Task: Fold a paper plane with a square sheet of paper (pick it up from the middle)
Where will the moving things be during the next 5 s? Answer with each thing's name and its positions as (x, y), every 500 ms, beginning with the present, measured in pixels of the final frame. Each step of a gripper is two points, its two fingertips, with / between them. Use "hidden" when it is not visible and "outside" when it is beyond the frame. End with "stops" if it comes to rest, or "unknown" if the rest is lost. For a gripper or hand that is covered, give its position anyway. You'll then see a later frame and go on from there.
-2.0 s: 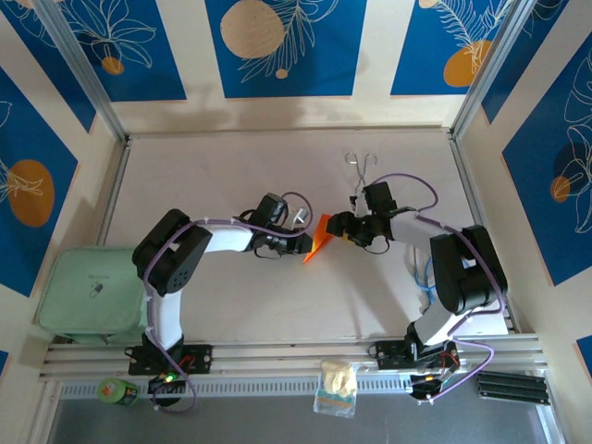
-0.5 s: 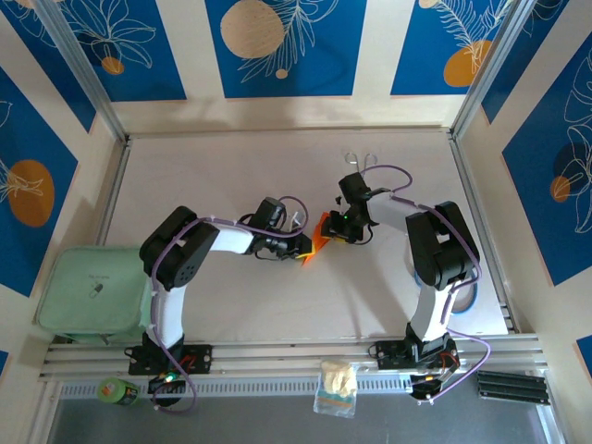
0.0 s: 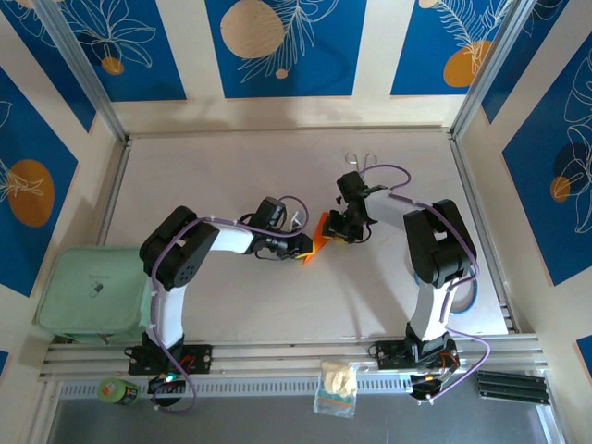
robot's left gripper: (313, 252)/(314, 251) (306, 251)/(312, 249) (310, 248)/(314, 247) (317, 248)/(321, 247) (317, 250)/(321, 249) (315, 250)/(319, 250) (314, 250)/(319, 249) (308, 248)/(315, 248) (303, 245)/(313, 247) (301, 242)/(312, 247) (301, 247)/(309, 253)

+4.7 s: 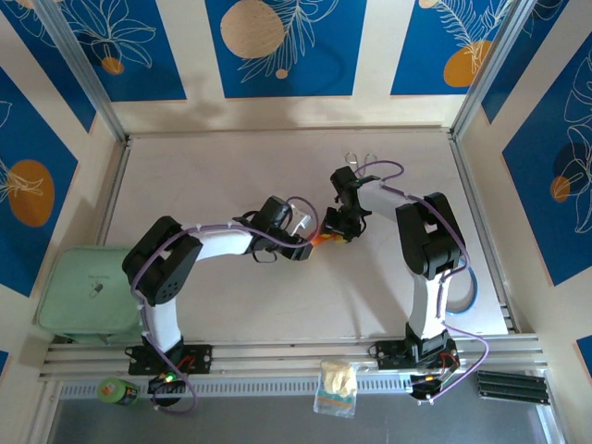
robot's left gripper: (300, 246)/(310, 252) (301, 247)/(309, 252) (302, 246)/(310, 253) (305, 241)/(312, 251) (307, 244)/(313, 256) (309, 245)/(311, 250) (314, 245)/(314, 245) (318, 249)/(319, 249) (319, 256)/(319, 256) (315, 253)/(315, 253) (309, 251)/(309, 251)

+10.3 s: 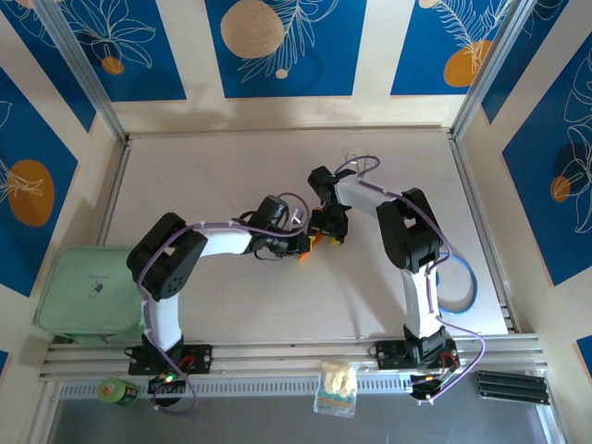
robot's right gripper: (317, 243)/(334, 245) (318, 243)/(334, 245) (318, 243)/(334, 245) (318, 243)/(334, 245) (318, 242)/(334, 245) (323, 222)/(340, 228) (313, 232)/(315, 233) stops

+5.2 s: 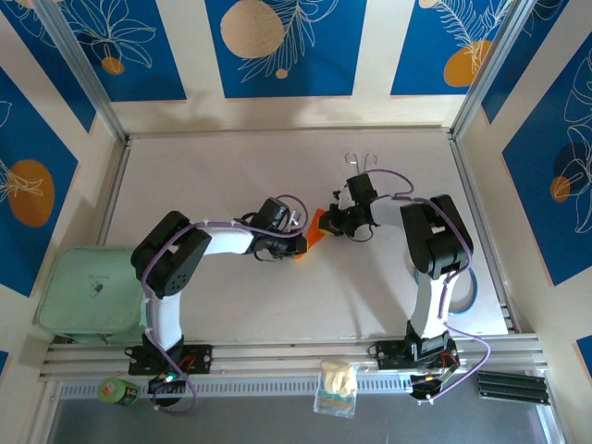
robot's left gripper: (305, 250)/(306, 250) (305, 250)/(305, 250) (305, 250)/(305, 250) (305, 251)/(305, 250) (305, 251)/(305, 251) (305, 251)/(305, 251) (306, 249)/(306, 249) (315, 237)/(316, 237) (313, 242)/(314, 242) (302, 256)/(303, 256) (293, 266)/(293, 266)
robot's right gripper: (319, 228)/(321, 229) (329, 221)/(330, 222) (337, 216)/(338, 217) (347, 199)/(348, 200) (313, 231)/(313, 232) (318, 233)/(318, 233) (323, 228)/(323, 228) stops

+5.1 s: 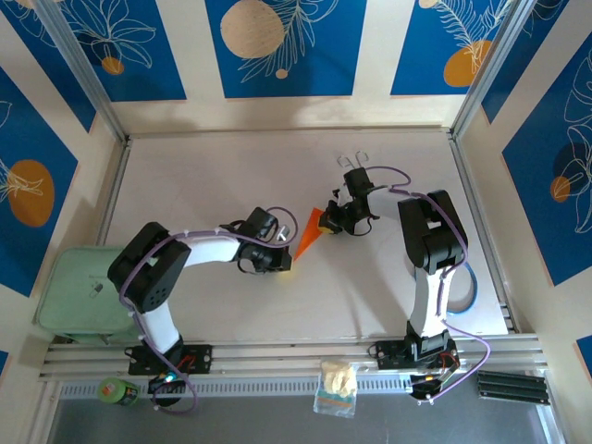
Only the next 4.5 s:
orange paper plane: (313, 228) (302, 236) (297, 240) (298, 239) (299, 239) (299, 239) (302, 240) (302, 239) (283, 236) (262, 235)
robot's left gripper: (290, 268)/(291, 268) (298, 250)/(298, 250) (294, 257)/(295, 257) (295, 256)/(295, 256) (268, 225)/(284, 221) (217, 237)/(247, 230) (213, 240)/(242, 233) (213, 241)/(243, 234) (207, 242)/(236, 232) (209, 243)/(230, 232)
robot's right gripper: (321, 228)/(321, 228) (304, 237)/(304, 237) (308, 233)/(308, 233) (325, 213)/(325, 213) (316, 211)/(327, 215) (288, 233)/(305, 235) (299, 238)/(313, 239) (306, 239)/(309, 239) (293, 224)/(293, 224) (278, 234)/(278, 234)

